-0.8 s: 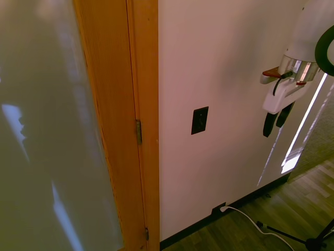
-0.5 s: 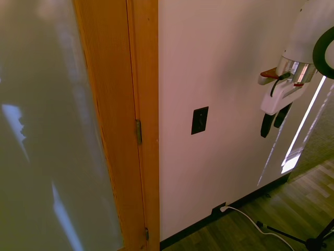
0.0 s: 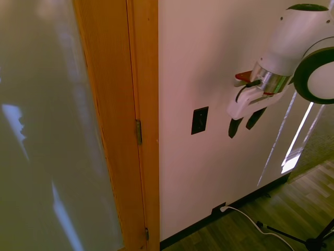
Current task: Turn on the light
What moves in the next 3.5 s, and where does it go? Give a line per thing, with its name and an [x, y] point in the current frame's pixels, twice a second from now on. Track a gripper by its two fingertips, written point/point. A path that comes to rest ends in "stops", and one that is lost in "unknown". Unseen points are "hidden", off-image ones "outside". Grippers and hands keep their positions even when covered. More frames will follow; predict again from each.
robot gripper: [231, 138]/[248, 129] [205, 127]/[225, 121] [199, 129]/[218, 124] [194, 130]/[212, 126] [194, 131]/[210, 127] [197, 130]/[206, 128] [200, 129]/[203, 129] [204, 116]/[206, 115]

